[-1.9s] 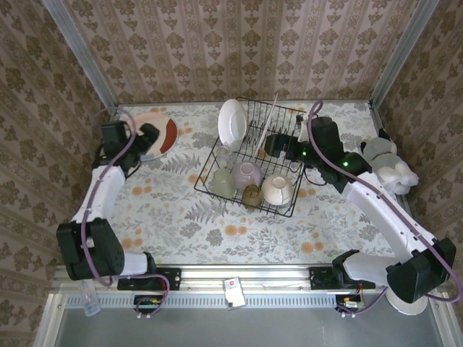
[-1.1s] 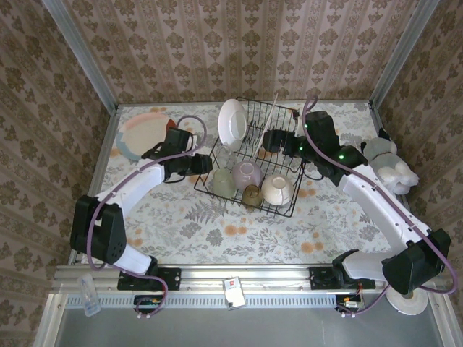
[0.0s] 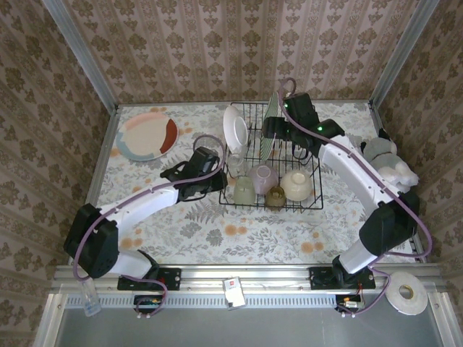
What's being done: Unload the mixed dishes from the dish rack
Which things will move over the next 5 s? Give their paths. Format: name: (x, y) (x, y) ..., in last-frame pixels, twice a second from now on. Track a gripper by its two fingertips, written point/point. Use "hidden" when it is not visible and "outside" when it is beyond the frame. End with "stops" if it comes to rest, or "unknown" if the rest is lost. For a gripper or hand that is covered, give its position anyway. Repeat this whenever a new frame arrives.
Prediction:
green striped plate: (270, 126) (270, 126) (269, 126) (267, 126) (271, 119) (280, 112) (285, 119) (259, 130) (248, 129) (244, 129) (242, 128)
robot's left gripper: (221, 181)/(224, 180) (184, 170)/(210, 166) (164, 159)/(189, 160) (163, 163)/(188, 166) (161, 166)/(186, 168) (161, 166)/(186, 168) (174, 161)/(194, 161) (182, 151)/(192, 146) (193, 147)/(197, 142) (205, 143)/(206, 140) (209, 137)/(209, 137)
robot's right gripper: (269, 127)/(293, 128) (272, 120)/(286, 121) (275, 120)/(281, 120) (273, 120)/(274, 120) (275, 116)/(275, 116) (290, 108)/(291, 108) (312, 116)/(312, 116) (292, 126)/(292, 126) (286, 125)/(286, 126) stops

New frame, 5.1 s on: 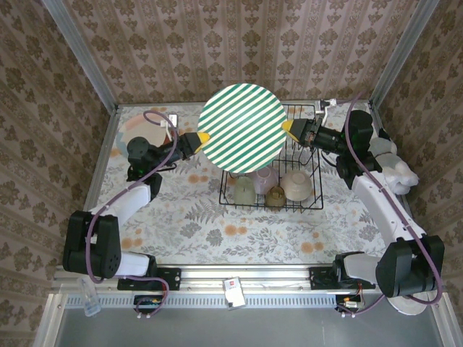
green striped plate: (242, 128) (242, 130) (213, 110) (153, 109) (143, 131) (141, 134) (141, 131) (143, 132) (145, 135) stops
robot's left gripper: (209, 137)/(209, 137) (209, 137)/(209, 137) (184, 124)/(184, 124) (135, 130)/(135, 130) (125, 149)/(125, 149) (128, 152)/(128, 152) (127, 145)/(127, 145) (129, 148)/(129, 148) (132, 153)/(131, 140) (128, 154)/(130, 133) (118, 154)/(125, 131)
robot's right gripper: (283, 125)/(283, 125) (281, 121)/(283, 130) (278, 128)/(284, 136) (262, 149)/(273, 150) (253, 165)/(265, 164) (248, 169)/(261, 167) (247, 170)/(261, 169) (247, 171)/(261, 170) (246, 172)/(260, 171) stops

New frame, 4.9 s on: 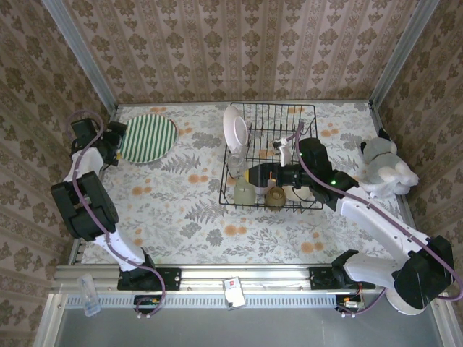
robot's left gripper: (119, 153)/(125, 130) (123, 152)/(134, 130) (153, 160)/(174, 150) (159, 167)/(180, 167) stops
robot's right gripper: (245, 175)/(260, 173) (248, 169)/(268, 167) (236, 155)/(262, 150) (223, 138)/(250, 134) (221, 130)/(242, 129) (225, 130)/(243, 129) (233, 130)/(246, 130) (242, 128)/(251, 128) (249, 126)/(258, 125) (248, 128)/(256, 127) (236, 123)/(247, 122)

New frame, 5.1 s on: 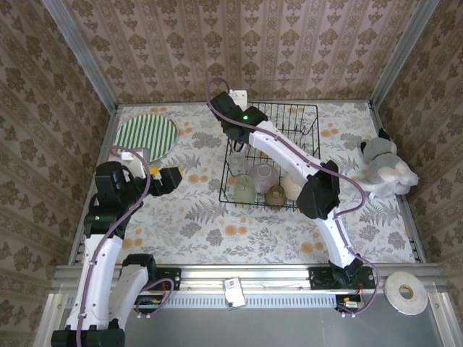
white patterned plate: (239, 128) (240, 128) (241, 128) (242, 129) (243, 129) (243, 129) (242, 129) (241, 129) (241, 129) (243, 128) (249, 127)
pale green cup: (245, 189) (245, 189) (245, 190) (248, 191) (251, 192) (254, 193) stops
amber glass: (275, 197) (275, 197) (276, 197) (279, 197) (282, 197) (284, 197) stops
robot's right gripper: (235, 120)/(247, 120) (242, 120)/(253, 121) (244, 123)/(253, 124) (248, 123)/(251, 123) (249, 123)/(252, 123) (249, 123)/(251, 123) (250, 119)/(251, 119) (250, 119)/(252, 118) (252, 118)/(253, 117) (255, 117)/(257, 116) (262, 115)/(263, 114)

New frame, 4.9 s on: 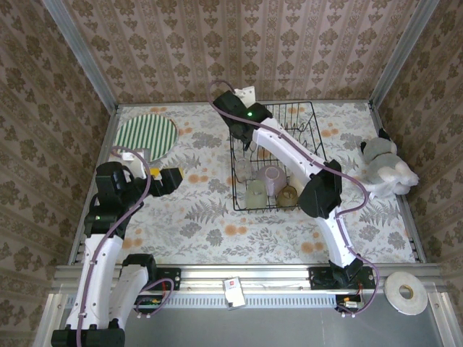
white patterned plate: (247, 127) (256, 128) (267, 130) (281, 133) (286, 132) (278, 133) (271, 137) (266, 141) (262, 143) (245, 141) (207, 136)
robot's left gripper: (159, 170)/(180, 170) (160, 170)/(180, 170) (160, 170)/(181, 170) (171, 167)/(186, 167) (184, 167)/(197, 165) (201, 165)/(214, 164) (222, 158)/(232, 157) (232, 150)/(239, 149) (237, 147)/(239, 146) (237, 145)/(237, 145) (214, 138)/(215, 137)
robot's right gripper: (260, 115)/(262, 114) (267, 117)/(268, 117) (284, 119)/(285, 119) (302, 129)/(304, 129) (309, 133)/(310, 134) (302, 134)/(303, 134) (294, 140)/(295, 141) (290, 142)/(291, 142) (286, 143)/(287, 144) (284, 142)/(285, 142) (274, 140)/(287, 147)

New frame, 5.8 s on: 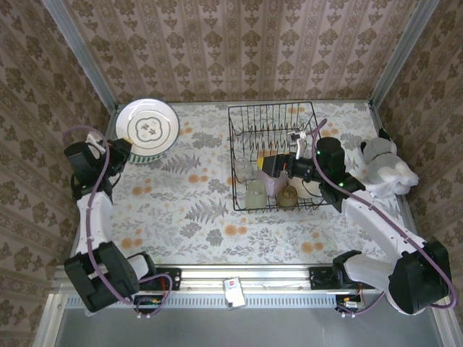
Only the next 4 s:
white patterned plate: (148, 127) (143, 130) (139, 132) (136, 135) (139, 135) stops
robot's left gripper: (131, 142)/(131, 141) (127, 155)/(127, 154) (120, 147)/(120, 147) (123, 145)/(124, 144) (126, 147)/(127, 146) (124, 144)/(127, 137) (121, 153)/(128, 137) (109, 152)/(119, 132) (122, 140)/(139, 121)

